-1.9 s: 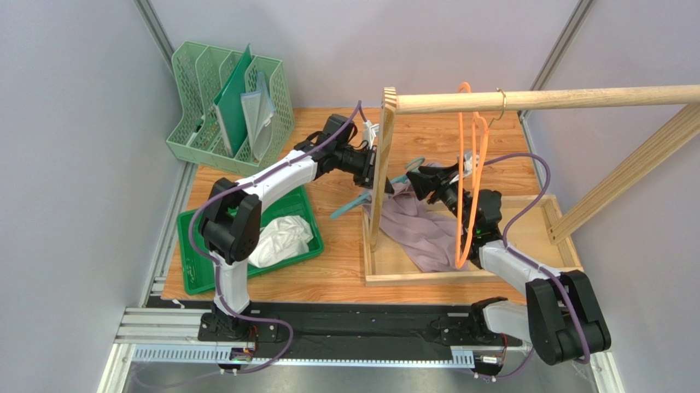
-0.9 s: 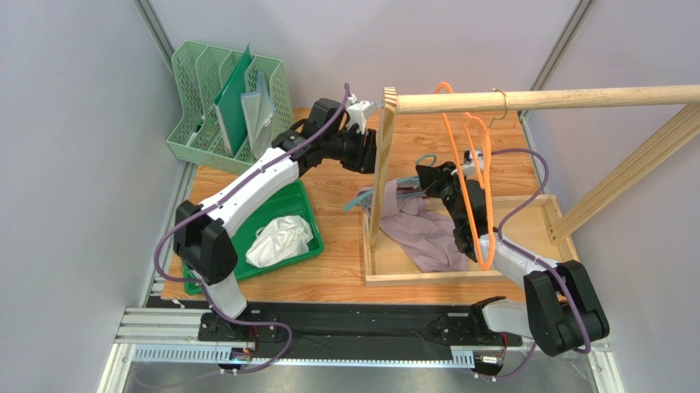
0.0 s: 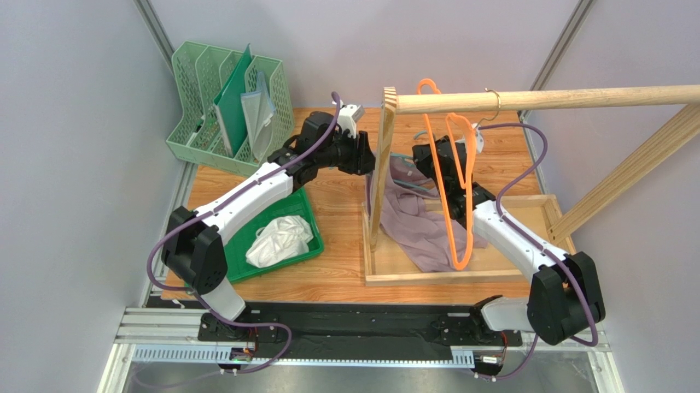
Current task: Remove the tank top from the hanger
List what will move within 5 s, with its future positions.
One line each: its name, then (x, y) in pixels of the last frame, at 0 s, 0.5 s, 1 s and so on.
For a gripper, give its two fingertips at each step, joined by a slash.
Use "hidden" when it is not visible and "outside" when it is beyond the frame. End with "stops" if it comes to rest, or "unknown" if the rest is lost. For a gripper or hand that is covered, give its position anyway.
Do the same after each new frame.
teal hanger: (419, 175) (421, 174) (420, 176) (405, 174) (415, 183) (411, 183) (402, 174) (397, 166) (399, 166) (410, 178) (428, 182)
orange hanger: (453, 170) (463, 175) (466, 182) (468, 181) (472, 176) (465, 177) (462, 176) (456, 176) stops
robot's left gripper: (369, 162)/(379, 165) (381, 164)/(389, 166) (388, 164)/(388, 164) (373, 159)/(373, 159) (340, 171)/(340, 171) (341, 183)/(341, 183) (353, 182)/(353, 182) (371, 179)/(371, 179) (374, 178)/(374, 178) (371, 182)/(371, 182) (358, 182)/(368, 181)
robot's right gripper: (416, 149)/(418, 150) (418, 151)/(419, 153) (422, 159)/(423, 160) (428, 166)/(429, 168) (441, 177)/(443, 178) (441, 176)/(442, 177) (431, 167)/(432, 169) (419, 156)/(419, 158) (425, 161)/(425, 163) (440, 172)/(440, 173) (469, 175)/(470, 176)

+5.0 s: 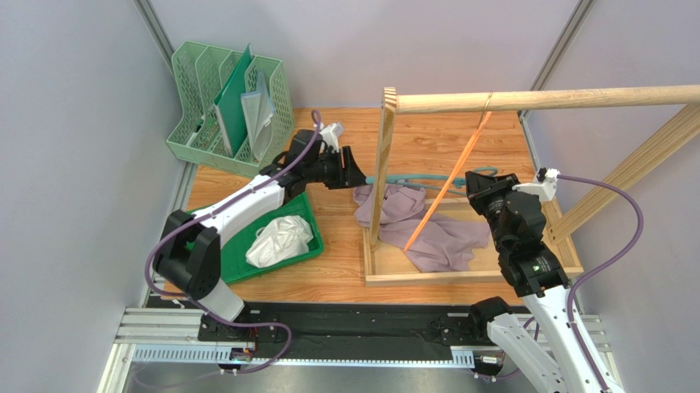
teal hanger: (429, 182) (442, 187) (443, 190) (432, 193) (425, 192) (424, 192) (427, 195) (428, 191) (429, 198) (431, 201) (462, 214)
orange hanger: (452, 177) (454, 177) (454, 178) (454, 178) (455, 178) (454, 178) (455, 178) (454, 179) (458, 179) (464, 186) (463, 186)
robot's left gripper: (358, 182)/(368, 181) (337, 164)/(349, 166) (390, 172)/(397, 179) (403, 183)/(407, 192) (406, 194)/(407, 196) (407, 195)/(407, 195) (406, 200)/(406, 200) (406, 196)/(406, 196) (407, 202)/(407, 202) (410, 208)/(410, 208) (396, 197)/(402, 200)
robot's right gripper: (469, 175)/(470, 176) (466, 174)/(467, 175) (463, 174)/(465, 175) (455, 176)/(456, 177) (450, 176)/(452, 177) (447, 181)/(464, 195) (474, 190)/(480, 210) (468, 187)/(468, 206) (468, 187)/(467, 205) (469, 190)/(468, 194) (491, 204)/(491, 205)

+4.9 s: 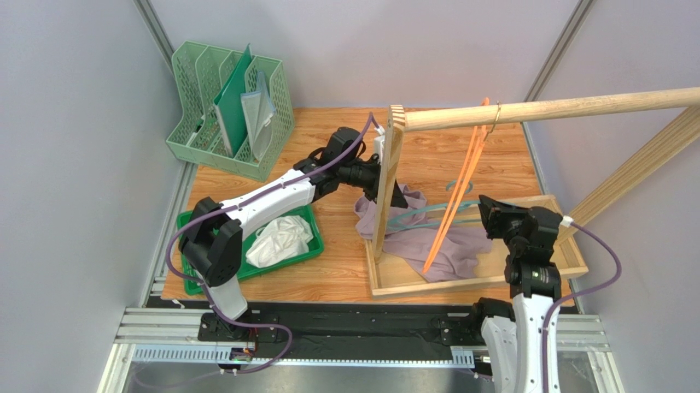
teal hanger: (447, 214) (525, 216) (590, 218) (621, 184) (625, 145) (618, 138) (598, 153) (590, 149) (591, 148) (587, 152) (589, 160)
orange hanger: (463, 186) (463, 186) (466, 187) (466, 188) (464, 188) (466, 188) (467, 188) (475, 189) (477, 186) (473, 178) (478, 187)
robot's left gripper: (403, 201)/(407, 204) (361, 187)/(369, 189) (356, 192)/(364, 195) (355, 195)/(362, 199) (354, 193)/(361, 197) (354, 194)/(361, 197) (354, 196)/(361, 199) (353, 196)/(360, 200) (351, 195)/(358, 199) (352, 198)/(360, 202) (368, 207)/(377, 209)
robot's right gripper: (481, 199)/(481, 199) (538, 218)/(538, 218) (648, 228)/(648, 229) (682, 197)/(682, 197) outside (677, 130)/(676, 131) (651, 151)/(650, 151) (636, 157)/(626, 182) (570, 155)/(581, 192) (490, 195)/(515, 219) (455, 226)/(476, 247)

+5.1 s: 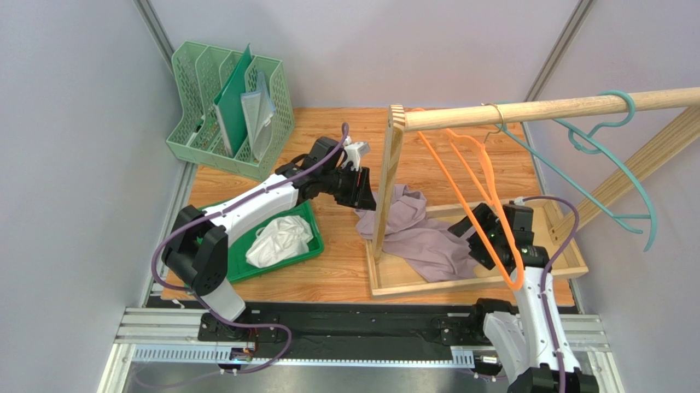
mauve tank top: (420, 235) (414, 232) (406, 226) (395, 210) (373, 192) (369, 194) (366, 194) (367, 196) (368, 196) (346, 194) (303, 193)
orange hanger: (479, 192) (469, 183) (469, 190) (465, 182) (468, 190) (459, 186) (459, 189) (469, 190) (455, 184) (475, 190) (470, 190)
robot's left gripper: (368, 206)/(377, 208) (356, 196)/(365, 199) (349, 202)/(359, 204) (343, 197)/(353, 199) (337, 190)/(348, 191) (346, 181)/(361, 182) (352, 164)/(372, 170) (355, 189)/(376, 198) (360, 198)/(367, 200) (343, 175)/(343, 175) (291, 174)/(291, 174)
robot's right gripper: (449, 230)/(469, 252) (425, 233)/(447, 253) (418, 232)/(421, 235) (395, 195)/(395, 195) (368, 154)/(369, 155) (373, 167)/(387, 179) (411, 187)/(427, 201) (420, 197)/(434, 211) (419, 206)/(433, 220) stops

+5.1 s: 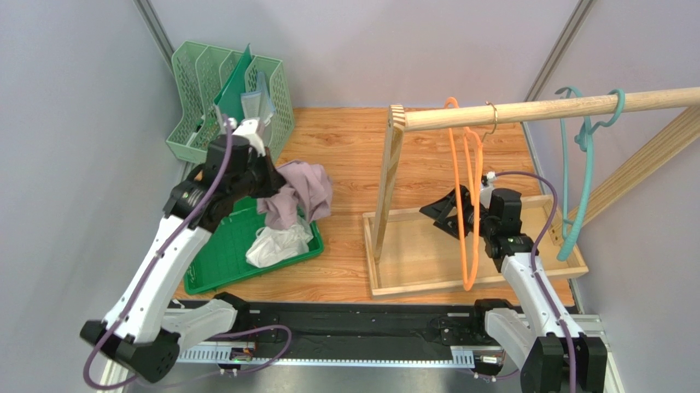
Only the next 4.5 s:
mauve tank top: (296, 193) (269, 223) (250, 235) (242, 241) stops
robot's left gripper: (282, 180)/(282, 180) (256, 210)/(256, 210) (233, 221)/(233, 221) (225, 242)/(225, 242) (217, 249)/(218, 218) (234, 191)/(253, 167) (319, 203)/(342, 209) (323, 256)/(334, 267) (320, 271)/(326, 278) (322, 278)/(328, 282)
robot's right gripper: (421, 210)/(434, 222) (422, 214)/(435, 226) (423, 217)/(435, 228) (422, 219)/(435, 231) (422, 219)/(435, 231) (422, 219)/(435, 232) (422, 222)/(435, 233) (402, 261)/(415, 261) (401, 271)/(413, 272) (402, 262)/(412, 264)

